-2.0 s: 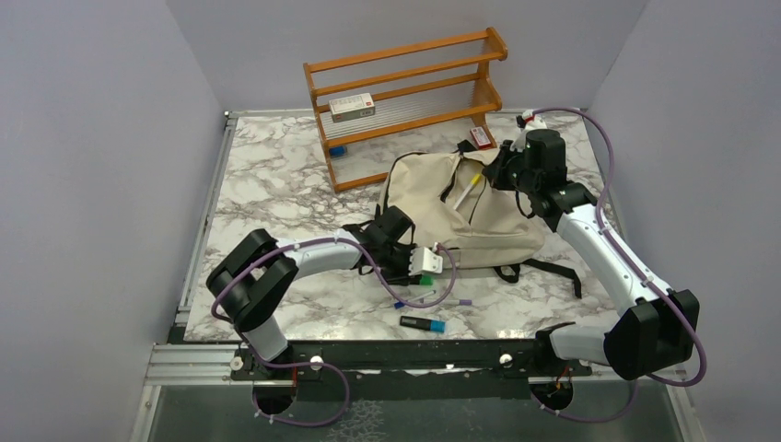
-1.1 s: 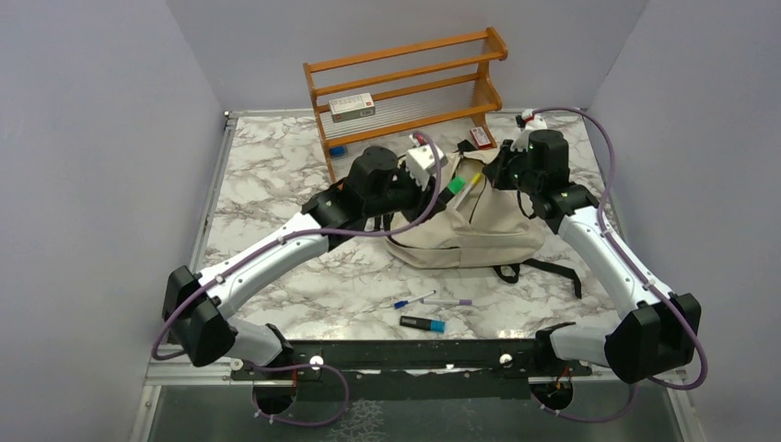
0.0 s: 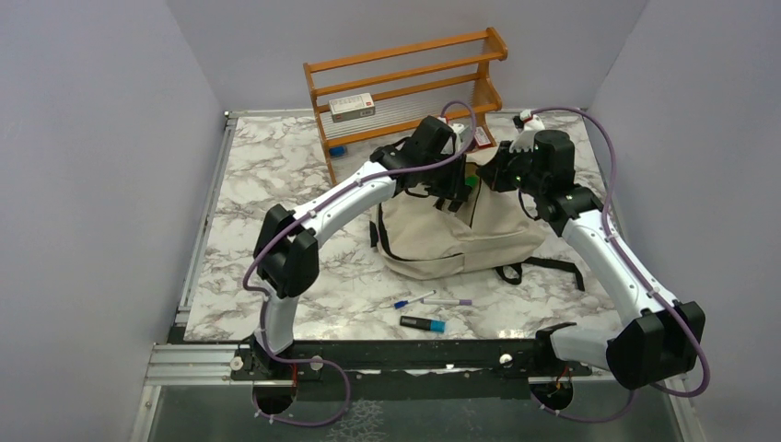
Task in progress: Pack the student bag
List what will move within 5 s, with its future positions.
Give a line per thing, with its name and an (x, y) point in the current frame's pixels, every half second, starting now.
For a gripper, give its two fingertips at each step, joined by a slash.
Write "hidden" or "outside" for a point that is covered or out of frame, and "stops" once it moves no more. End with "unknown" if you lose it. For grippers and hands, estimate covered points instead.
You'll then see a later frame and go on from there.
beige backpack: (458, 221) (458, 222) (458, 222) (458, 220) (458, 220) (458, 220) (454, 207) (451, 205) (446, 208) stops
black highlighter with green cap: (463, 194) (454, 194) (453, 195) (454, 195) (453, 195) (453, 194) (461, 185) (452, 186) (442, 189) (436, 194) (436, 194)
white marker with yellow cap: (464, 198) (460, 201) (460, 201) (460, 200) (459, 200) (459, 200) (467, 187) (462, 184) (452, 187) (443, 192) (443, 192)
robot's left gripper: (459, 197)/(466, 198) (469, 187)/(477, 188) (453, 183)/(469, 187) (430, 189)/(447, 195) (427, 191)/(444, 196) (439, 194)/(440, 195) (462, 155)/(462, 155) (446, 154)/(446, 154) (448, 155)/(448, 155) (432, 168)/(435, 169) (436, 159)/(438, 159)
robot's right gripper: (478, 170)/(478, 170) (478, 170)/(478, 170) (478, 168)/(478, 168) (476, 168)/(476, 168) (471, 170)/(471, 170) (471, 170)/(471, 170) (476, 165)/(476, 165) (473, 161)/(473, 161) (461, 164)/(461, 164) stops

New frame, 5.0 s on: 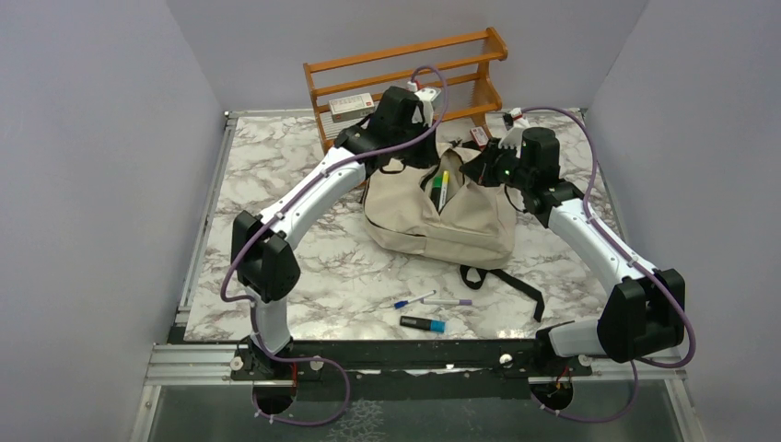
black highlighter with blue cap: (422, 324) (422, 324) (422, 324) (422, 324) (422, 324) (422, 324) (422, 324) (422, 324) (422, 324) (422, 324) (424, 303)
robot's left gripper: (437, 160)/(439, 161) (461, 172)/(462, 172) (459, 187)/(459, 187) (455, 188)/(457, 189) (455, 180)/(457, 180) (437, 178)/(442, 180) (415, 243)/(424, 255) (436, 291)/(431, 313) (429, 317)/(420, 337) (426, 313)/(420, 331) (425, 320)/(423, 327)

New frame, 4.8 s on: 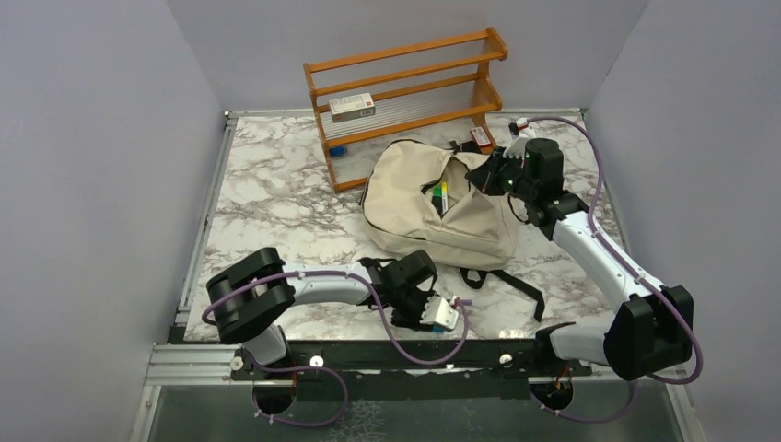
black highlighter with blue cap: (422, 324) (426, 278) (429, 233) (433, 203) (442, 195) (451, 186) (455, 187) (458, 190) stops
robot's left gripper: (423, 320)/(419, 331) (429, 304)/(427, 311) (426, 225)/(430, 231) (428, 203)/(433, 207) (434, 200)/(440, 203) (447, 186)/(453, 187) (453, 182)/(460, 183) (450, 184)/(462, 187) (427, 198)/(438, 208) (416, 225)/(421, 250) (432, 255)/(430, 279)

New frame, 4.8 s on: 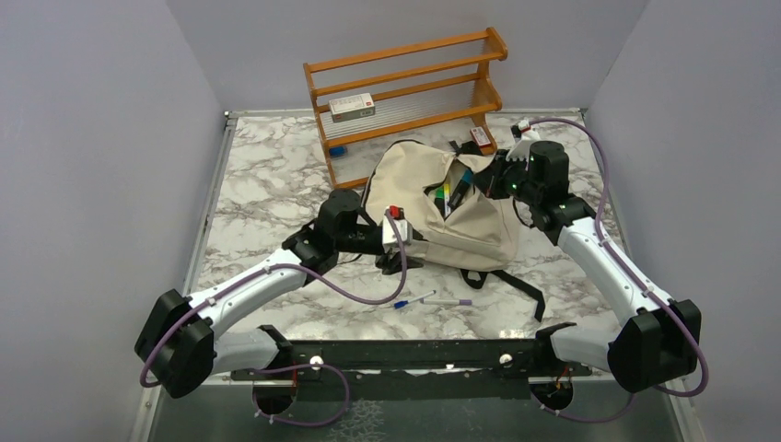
white pen with purple cap: (447, 302) (447, 302) (447, 302) (447, 302) hidden hidden (437, 250) (430, 214) (436, 204) (441, 198) (447, 193)
robot's left gripper: (424, 239)/(424, 264) (448, 287)/(443, 308) (449, 292)/(449, 311) (453, 296)/(452, 311) (455, 305)/(455, 311) (461, 303)/(461, 303) (445, 252)/(445, 252) (438, 191)/(438, 191) (442, 198)/(442, 198) (456, 188)/(456, 188) (456, 182)/(465, 185)

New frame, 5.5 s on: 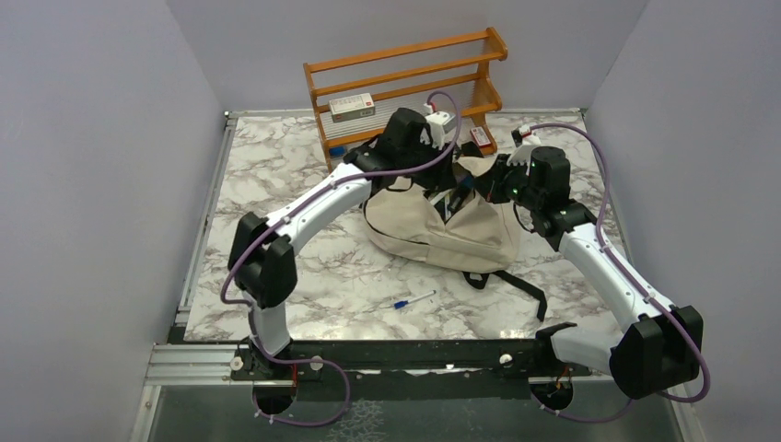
white pen with blue cap: (415, 299) (415, 299) (415, 299) (415, 299) (415, 299) (415, 299) (415, 299) (415, 292) (418, 263) (425, 219) (440, 196)
robot's left gripper: (446, 179)/(456, 184) (402, 198)/(418, 208) (399, 238)/(411, 254) (411, 270)/(419, 286) (413, 288)/(420, 302) (416, 294)/(422, 305) (418, 293)/(422, 301) (419, 294)/(420, 294) (421, 246)/(421, 246) (433, 204)/(433, 204) (450, 189)/(450, 189)

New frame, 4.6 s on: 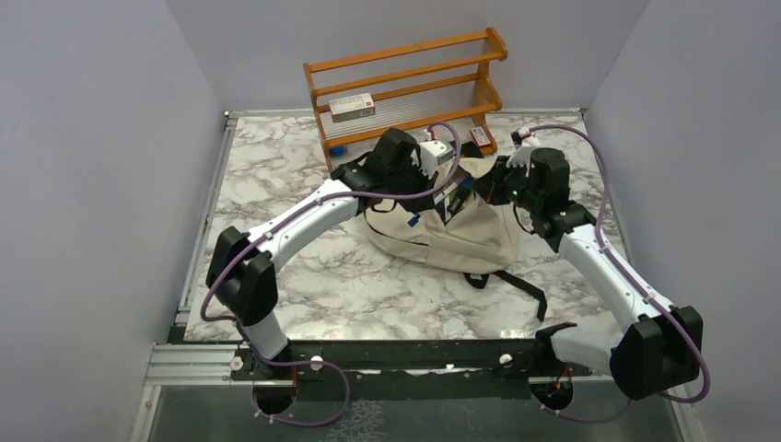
black highlighter with blue cap: (461, 194) (460, 197) (457, 202) (454, 205) (454, 204) (454, 204) (454, 204) (454, 204) (454, 204) (452, 199) (447, 200)
white pen with blue cap: (426, 210) (443, 193) (451, 195) (447, 203) (445, 205) (445, 205) (445, 205) (445, 205) (445, 205) (444, 199) (439, 200)
robot's left gripper: (434, 205)/(434, 205) (453, 186)/(453, 186) (460, 193)/(460, 193) (457, 188)/(466, 193) (449, 179)/(457, 185) (420, 182)/(433, 191) (421, 184)/(435, 193) (423, 192)/(434, 201) (428, 197)/(428, 197) (433, 181)/(433, 181) (440, 162)/(440, 162)
robot's right gripper: (473, 183)/(473, 183) (470, 184)/(470, 184) (465, 187)/(465, 187) (466, 187)/(466, 187) (466, 187)/(466, 187) (466, 187)/(466, 187) (466, 186)/(466, 186) (465, 187)/(465, 187) (464, 187)/(464, 187) (459, 183)/(459, 183) (452, 183)/(452, 183)

